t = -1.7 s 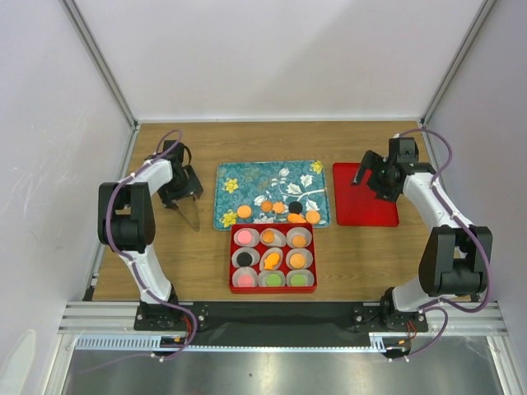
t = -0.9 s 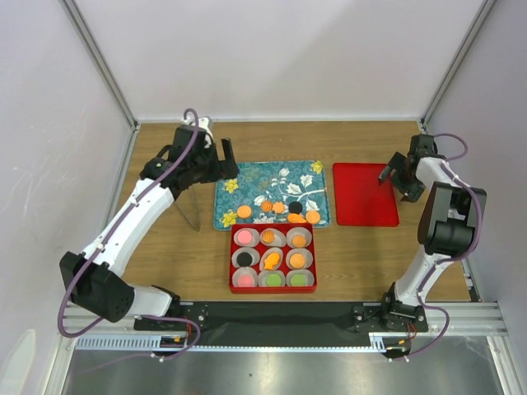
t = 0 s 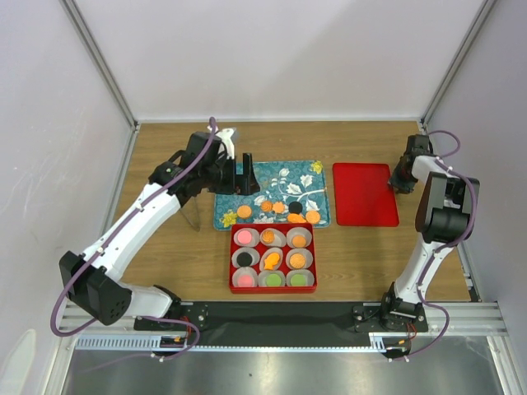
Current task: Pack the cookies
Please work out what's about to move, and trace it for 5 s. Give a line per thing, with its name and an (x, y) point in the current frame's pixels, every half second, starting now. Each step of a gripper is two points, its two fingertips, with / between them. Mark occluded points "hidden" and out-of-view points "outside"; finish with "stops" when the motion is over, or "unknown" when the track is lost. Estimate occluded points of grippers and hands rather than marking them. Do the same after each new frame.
red square lid: (366, 194) (370, 191) (371, 195) (375, 188) (357, 182) (337, 179) (322, 179) (311, 186) (296, 203) (293, 209) (293, 211)
robot's left gripper: (234, 187)/(259, 189) (236, 190)/(260, 192) (239, 191)/(264, 193) (256, 186)/(279, 188) (284, 170)/(303, 170) (298, 163)/(314, 161) (298, 173)/(309, 169) (295, 175)/(296, 174) (277, 195)/(279, 195) (274, 201)/(276, 200) (274, 203)/(275, 202)
robot's right gripper: (392, 189)/(398, 192) (401, 199)/(401, 199) (402, 207)/(402, 207) (411, 195)/(411, 195) (393, 185)/(393, 185) (374, 185)/(374, 185) (358, 185)/(358, 185) (350, 193)/(350, 193) (317, 217)/(341, 211) (282, 267)/(302, 246) (290, 250)/(304, 237)

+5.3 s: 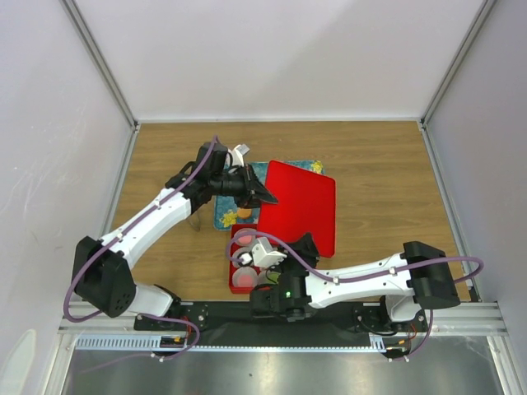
red square lid: (296, 209) (300, 203) (290, 201) (278, 206) (269, 220) (266, 234) (267, 241) (267, 248) (271, 251) (274, 252) (275, 254)
robot's left gripper: (275, 203)/(277, 202) (271, 196)/(285, 187) (236, 128)/(251, 115) (204, 146)/(222, 136) (208, 203)/(227, 196) (214, 218)/(234, 212) (218, 224)/(238, 219) (221, 228)/(241, 223) (223, 232)/(242, 227) (225, 237)/(245, 232) (227, 239)/(247, 234)
robot's right gripper: (302, 237)/(308, 232) (306, 230)/(308, 229) (300, 227)/(302, 225) (298, 197)/(300, 197) (290, 226)/(290, 226) (291, 238)/(291, 239) (289, 245)/(289, 246) (289, 250)/(290, 251) (293, 252)/(293, 253) (298, 253)/(299, 255) (307, 250)/(310, 253)

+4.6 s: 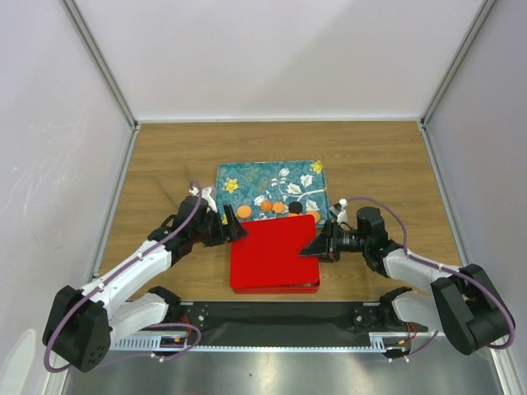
robot's left gripper: (226, 237)/(246, 233) (228, 239)/(248, 235) (231, 241)/(250, 237) (232, 243)/(253, 239) (233, 242)/(254, 239) (234, 242)/(255, 239) (234, 242)/(256, 240) (233, 243)/(256, 241) (236, 245)/(258, 243) (228, 233)/(249, 229) (235, 233)/(247, 230)
robot's right gripper: (300, 253)/(301, 255) (312, 249)/(314, 253) (317, 251)/(320, 255) (319, 250)/(327, 256) (310, 256)/(321, 261) (312, 255)/(319, 258) (311, 255)/(317, 258) (310, 256)/(315, 258) (310, 251)/(322, 254) (311, 239)/(324, 243) (309, 237)/(317, 240)

